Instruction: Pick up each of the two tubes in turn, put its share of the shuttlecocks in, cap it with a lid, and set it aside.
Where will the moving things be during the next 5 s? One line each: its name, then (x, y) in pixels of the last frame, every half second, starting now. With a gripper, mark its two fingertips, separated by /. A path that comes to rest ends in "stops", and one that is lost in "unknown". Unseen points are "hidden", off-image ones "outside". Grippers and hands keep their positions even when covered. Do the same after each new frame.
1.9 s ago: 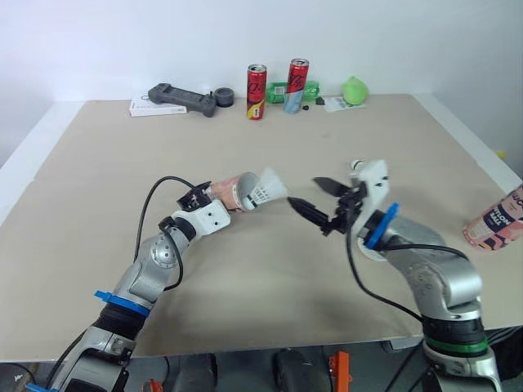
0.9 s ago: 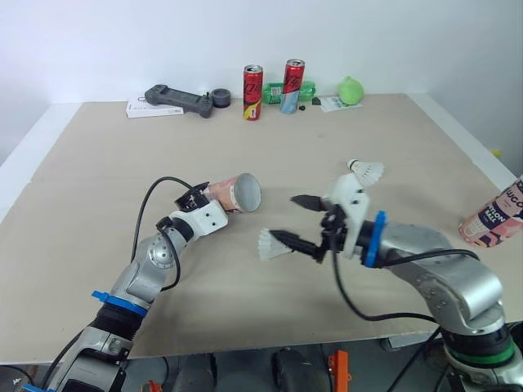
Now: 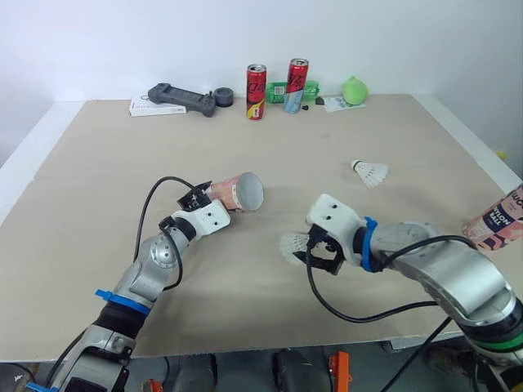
white shuttlecock: (297, 247) (311, 244) (303, 239) (311, 232) (315, 219) (301, 201) (254, 188) hidden hidden hidden hidden
white shuttlecock: (370, 172) (370, 172) (370, 172) (370, 172) (370, 172) (370, 172) (370, 172) (370, 172) (370, 172) (371, 172) (349, 174)
right gripper: (293, 253)/(309, 233) (315, 249)/(324, 235) (286, 262)/(308, 232) (290, 260)/(314, 234) (299, 231)/(318, 214) (291, 206)/(299, 201) (243, 196)/(255, 187) (294, 185)/(318, 168) (348, 174)/(377, 165) (349, 169)/(371, 164) (341, 173)/(349, 170)

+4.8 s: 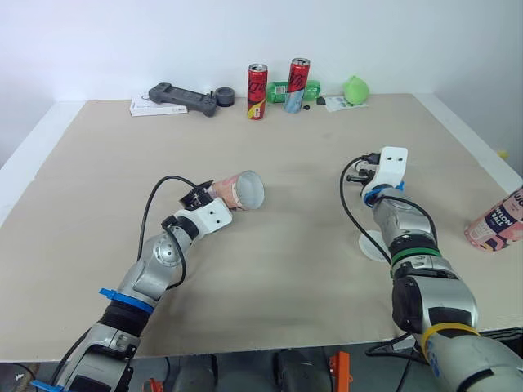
pink shuttlecock tube: (224, 193) (224, 193) (224, 193) (224, 193) (223, 193) (222, 194) (225, 192) (238, 174) (252, 199) (254, 206) (259, 211)
white shuttlecock: (371, 172) (317, 178) (262, 183) (248, 190) (244, 190) hidden (244, 189) (240, 159) (250, 180) (253, 188) (260, 193)
translucent white lid: (376, 245) (376, 245) (376, 245) (376, 245) (376, 245) hidden (381, 248) (378, 246) (367, 233) (344, 200) (286, 147)
left gripper: (212, 181)/(231, 210) (212, 181)/(231, 210) (212, 181)/(231, 210) (213, 180)/(231, 210) (212, 181)/(231, 210) (210, 181)/(229, 210) (212, 181)/(232, 209) (226, 177)/(256, 191) (241, 204)/(274, 217) (242, 211)/(274, 224) (246, 216)/(277, 230)
right gripper: (360, 170)/(369, 167) (312, 178)/(321, 174) (265, 185)/(273, 181) (247, 194)/(265, 168) (239, 199)/(242, 188) (235, 193)/(236, 188) (278, 188)/(280, 184) (346, 224)/(360, 204) (362, 220)/(377, 203) (342, 185)/(350, 176) (286, 125)/(288, 120)

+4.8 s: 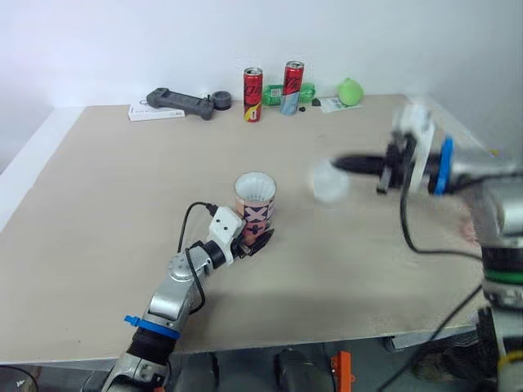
translucent white lid: (330, 180) (273, 165) (260, 185) (262, 186) (264, 186) (263, 186) (262, 186) (261, 187) (260, 189) (256, 189) (252, 189)
left gripper: (243, 216)/(274, 229) (246, 216)/(277, 230) (247, 216)/(278, 230) (247, 216)/(278, 230) (248, 216)/(279, 230) (246, 216)/(278, 230) (247, 216)/(278, 230) (246, 217)/(277, 231) (244, 219)/(275, 233) (237, 222)/(263, 240) (229, 224)/(252, 247)
right gripper: (331, 164)/(333, 160) (271, 148)/(273, 142) (256, 173)/(256, 166) (256, 175)/(256, 170) (260, 176)/(259, 171) (258, 181)/(253, 161) (252, 175)/(246, 130) (251, 183)/(248, 156) (252, 197)/(253, 191) (255, 215)/(261, 201) (258, 233)/(269, 211)

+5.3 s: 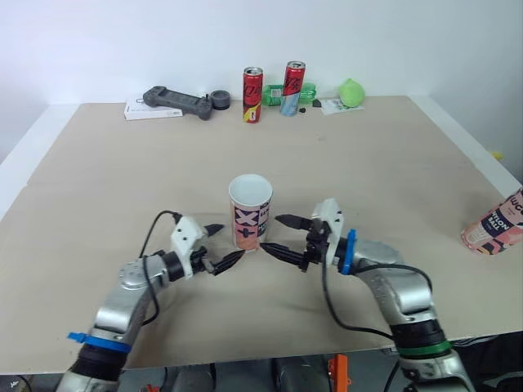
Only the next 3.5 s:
pink shuttlecock tube: (250, 214) (249, 209) (266, 202) (349, 190) (445, 185) (460, 192) (459, 195) (456, 194)
translucent white lid: (250, 189) (250, 185) (269, 178) (361, 164) (466, 160) (486, 168) stops
left gripper: (225, 226)/(245, 251) (209, 227)/(232, 252) (205, 220)/(230, 246) (243, 197)/(267, 223) (294, 183)/(316, 212) (300, 189)/(321, 219) (285, 189)/(308, 217) (270, 189)/(293, 216)
right gripper: (260, 244)/(275, 217) (239, 237)/(262, 214) (241, 226)/(270, 208) (318, 205)/(349, 197) (409, 194)/(442, 195) (421, 202)/(454, 205) (416, 212)/(454, 217) (410, 220)/(454, 226)

